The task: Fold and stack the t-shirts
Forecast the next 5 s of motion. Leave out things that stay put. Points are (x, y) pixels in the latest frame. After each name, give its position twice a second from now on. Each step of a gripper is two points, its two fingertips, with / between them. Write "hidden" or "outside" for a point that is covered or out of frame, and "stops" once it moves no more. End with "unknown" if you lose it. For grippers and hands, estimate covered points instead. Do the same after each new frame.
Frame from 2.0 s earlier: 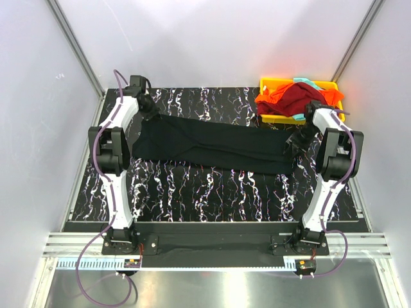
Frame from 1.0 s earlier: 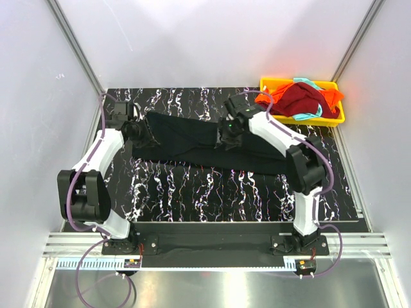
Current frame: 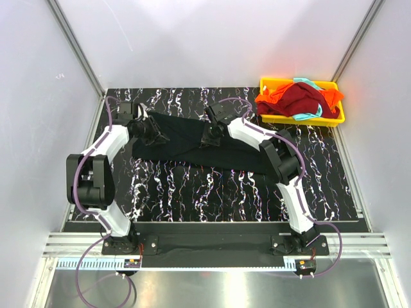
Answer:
left gripper: (163, 144)/(170, 140) (166, 141)/(171, 138) (168, 139)/(173, 136) (171, 139)/(175, 137) (178, 141)/(182, 138) (181, 142)/(186, 139) (177, 139)/(182, 136) (164, 138)/(170, 133) (155, 140)/(161, 135) (155, 142)/(161, 137) (156, 142)/(160, 138)
right gripper: (200, 148)/(207, 147) (197, 150)/(203, 150) (196, 152)/(200, 151) (197, 147)/(201, 146) (197, 145)/(201, 145) (196, 144)/(201, 145) (197, 142)/(205, 145) (192, 141)/(201, 146) (184, 143)/(193, 149) (180, 148)/(186, 153) (178, 152)/(183, 156)

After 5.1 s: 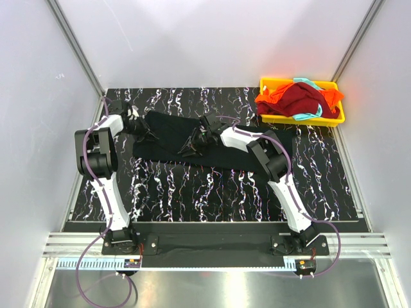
left gripper: (156, 141)/(159, 139) (158, 139)/(159, 138) (161, 132)/(162, 130) (163, 125)/(165, 124) (162, 138)/(163, 137) (157, 142)/(160, 140) (157, 139)/(162, 135) (167, 136)/(171, 132) stops
right gripper: (178, 153)/(182, 157) (181, 153)/(183, 154) (187, 145)/(189, 146) (190, 136)/(192, 137) (192, 148)/(194, 149) (192, 147)/(196, 149) (193, 141)/(199, 144) (187, 136)/(193, 139) (191, 143)/(198, 147) stops

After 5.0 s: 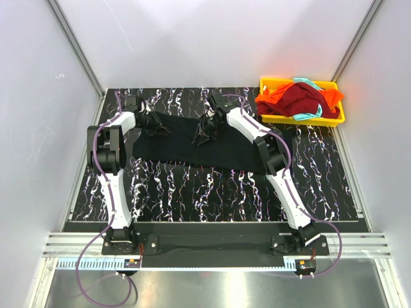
left gripper: (168, 135)/(171, 133) (167, 134)/(169, 132) (163, 135)/(168, 132) (167, 141)/(172, 137) (165, 147)/(169, 145) (164, 147)/(168, 144) (166, 143)/(170, 140) (172, 139)/(176, 136) (177, 139)/(181, 136) (175, 136)/(179, 134) (175, 134)/(178, 132)
right gripper: (192, 142)/(197, 145) (195, 143)/(198, 145) (198, 144)/(205, 148) (241, 153)/(254, 156) (265, 161)/(272, 163) (279, 169)/(284, 171) (280, 172)/(286, 175) (280, 170)/(289, 175) (284, 174)/(291, 178) (286, 178)/(289, 180) (286, 181)/(290, 183)

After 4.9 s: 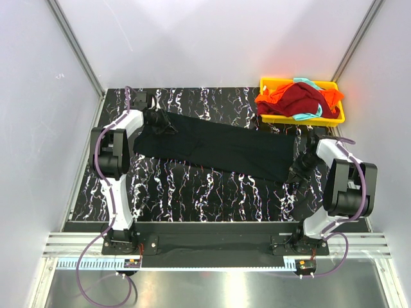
black t-shirt: (213, 147) (213, 147) (213, 147) (213, 147) (214, 146) (215, 143) (214, 143) (204, 141) (199, 150) stops
left gripper: (175, 134)/(178, 132) (174, 134)/(177, 132) (174, 135)/(177, 132) (178, 137)/(182, 134) (182, 143)/(186, 141) (181, 142)/(185, 140) (178, 135)/(182, 132) (170, 119)/(174, 117) (170, 108)/(173, 105) (160, 105)/(166, 100) (172, 120)/(179, 116)
right gripper: (286, 183)/(289, 184) (288, 170)/(295, 174) (290, 161)/(299, 166) (286, 164)/(292, 167) (284, 157)/(288, 159) (283, 152)/(289, 155) (276, 161)/(286, 167) (253, 176)/(264, 182) (224, 208)/(237, 210) (227, 197)/(247, 196) (228, 190)/(248, 186)

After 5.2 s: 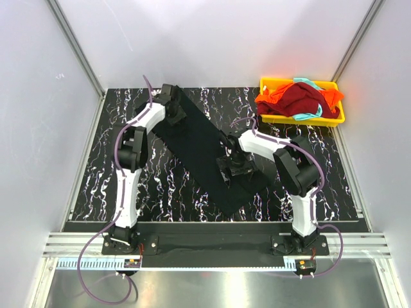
black t-shirt: (202, 151) (202, 155) (200, 157) (201, 157) (201, 157) (201, 157) (201, 157) (202, 159) (205, 161) (204, 150) (204, 143)
left gripper: (178, 127)/(186, 124) (192, 125)/(199, 121) (195, 126)/(203, 123) (170, 144)/(179, 138) (171, 171)/(179, 166) (171, 198)/(179, 193) (172, 220)/(179, 217) (174, 222)/(178, 220) (177, 221)/(179, 219) (180, 199)/(182, 197) (180, 174)/(182, 173)
right gripper: (228, 186)/(249, 181) (204, 197)/(224, 195) (186, 197)/(206, 198) (215, 191)/(231, 192) (218, 199)/(232, 201) (222, 207)/(233, 210) (226, 214)/(234, 218) (230, 219)/(233, 220) (233, 221)/(235, 222) (228, 200)/(230, 201) (227, 175)/(229, 176)

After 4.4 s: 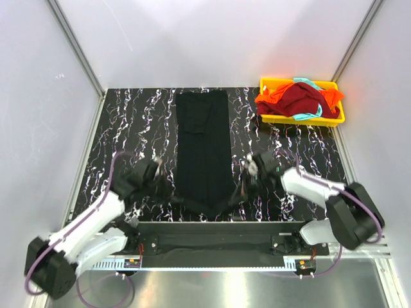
black t-shirt: (204, 151) (204, 144) (204, 137) (204, 132) (204, 132) (204, 132) (204, 132) (206, 134) (207, 137) (209, 139) (209, 140)
left gripper: (180, 202)/(182, 200) (180, 178)/(182, 176) (179, 153)/(181, 152) (179, 138)/(180, 137) (178, 138)/(184, 136) (182, 146)/(189, 143) (186, 165)/(190, 163) (183, 171)/(186, 169) (188, 164)/(191, 161) (193, 157)/(196, 154) (193, 150)/(197, 147)
right gripper: (228, 203)/(230, 205) (227, 178)/(229, 179) (226, 153)/(228, 154) (225, 137)/(227, 138) (226, 134)/(233, 136) (225, 143)/(233, 145) (227, 164)/(230, 165) (234, 163)/(237, 164) (231, 154)/(234, 156) (227, 145)/(231, 147) (225, 137)/(228, 140)

